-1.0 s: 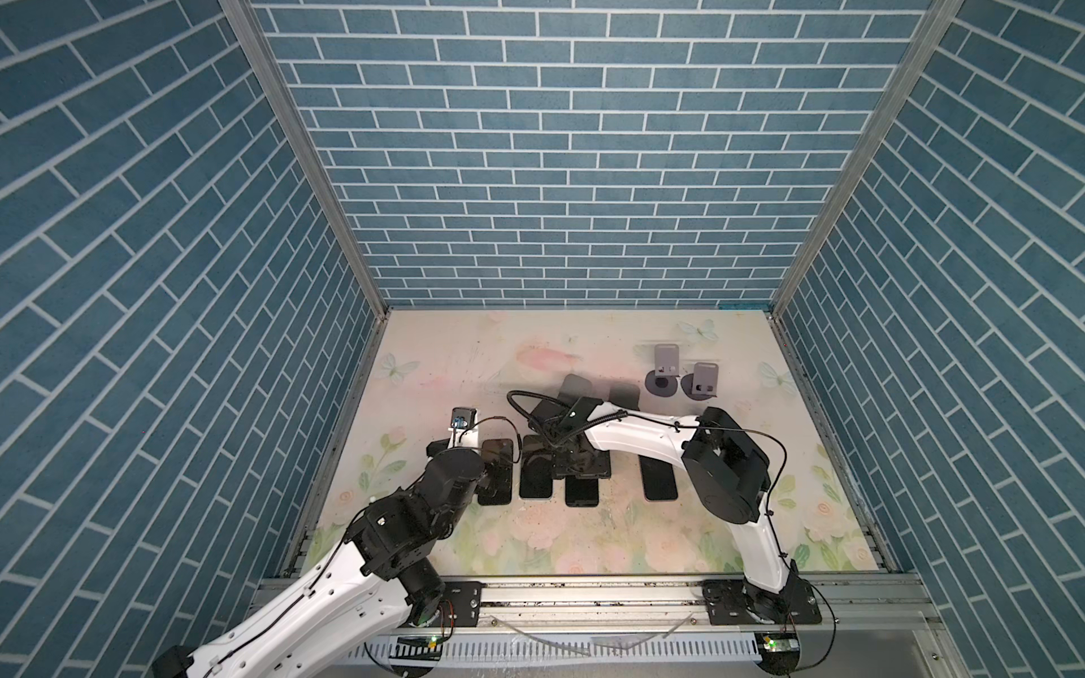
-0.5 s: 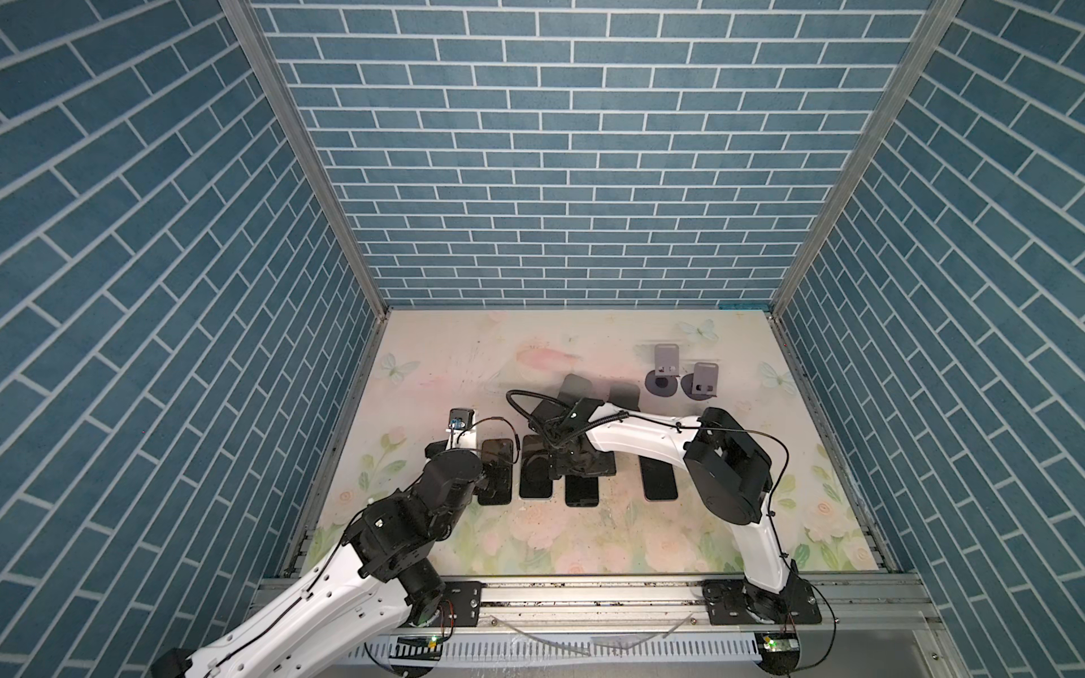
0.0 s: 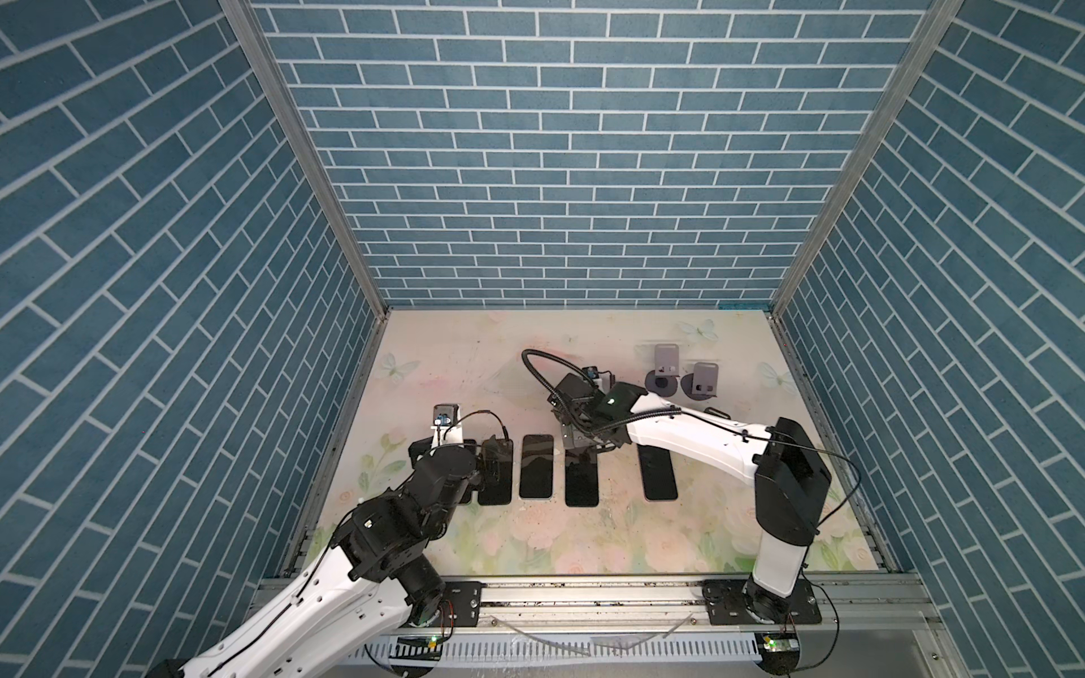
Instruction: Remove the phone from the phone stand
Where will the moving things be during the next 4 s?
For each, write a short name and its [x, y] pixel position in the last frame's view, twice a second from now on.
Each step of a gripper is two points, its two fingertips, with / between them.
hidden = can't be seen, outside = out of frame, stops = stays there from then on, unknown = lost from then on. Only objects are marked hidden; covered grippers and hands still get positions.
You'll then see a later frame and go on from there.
robot's left gripper: [445, 437]/[495, 439] [401, 432]/[451, 420] [393, 428]/[441, 417] [403, 426]/[447, 419] [410, 406]/[453, 403] [418, 398]/[460, 398] [402, 405]/[446, 401] [417, 411]/[458, 408] [424, 397]/[465, 396]
robot's right gripper: [574, 430]/[616, 424] [674, 381]/[722, 384] [773, 401]/[822, 420] [748, 409]/[790, 426] [735, 398]/[777, 409] [734, 396]/[775, 407] stops

